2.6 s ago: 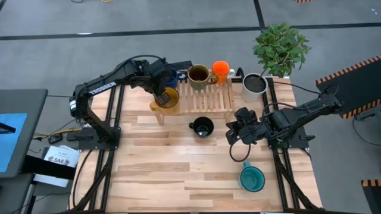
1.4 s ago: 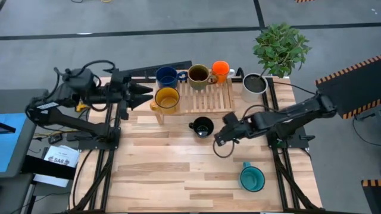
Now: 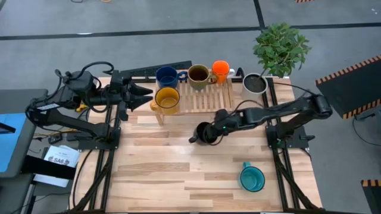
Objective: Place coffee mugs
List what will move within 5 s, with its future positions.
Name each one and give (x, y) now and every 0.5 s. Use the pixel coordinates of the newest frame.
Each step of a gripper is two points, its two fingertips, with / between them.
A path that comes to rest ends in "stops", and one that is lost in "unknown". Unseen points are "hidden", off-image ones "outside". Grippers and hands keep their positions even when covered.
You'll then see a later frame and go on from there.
black mug: (205, 133) (201, 114) (198, 98) stops
teal mug: (251, 178) (251, 178) (251, 178) (251, 178) (251, 178) (251, 178) (251, 178) (250, 178) (249, 160) (237, 117) (227, 96)
robot's right gripper: (210, 133)/(211, 133) (209, 104)/(210, 103) (206, 96)/(208, 96) (202, 95)/(208, 93) (223, 106)/(229, 101) (257, 158)/(263, 154) (260, 175)/(267, 172) (258, 177)/(264, 175) (256, 170)/(257, 170) (246, 111)/(246, 111) (234, 94)/(235, 94)

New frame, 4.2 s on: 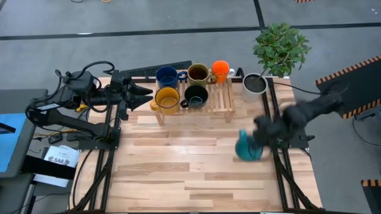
teal mug: (248, 147) (230, 97) (225, 95) stops
robot's left gripper: (153, 91)/(153, 96) (153, 91)/(153, 96) (153, 92)/(153, 97) (153, 91)/(153, 97) (154, 92)/(154, 97) (160, 101)/(160, 107) (153, 112)/(153, 112) (149, 120)/(149, 120) (146, 122)/(146, 122) (151, 125)/(151, 125) (151, 118)/(151, 118)
robot's right gripper: (257, 148)/(258, 147) (240, 99)/(241, 99) (233, 93)/(234, 92) (230, 95)/(236, 94) (244, 95)/(249, 93) (238, 102)/(240, 99) (229, 98)/(229, 98) (230, 106)/(230, 106) (233, 113)/(233, 113) (246, 129)/(246, 129) (250, 127)/(250, 127)

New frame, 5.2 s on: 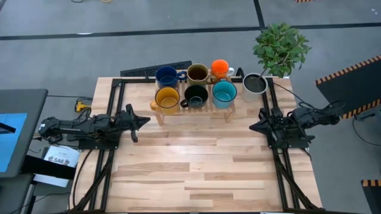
robot's right gripper: (250, 128)/(249, 127) (245, 131)/(245, 131) (239, 124)/(239, 124) (237, 128)/(237, 127) stops

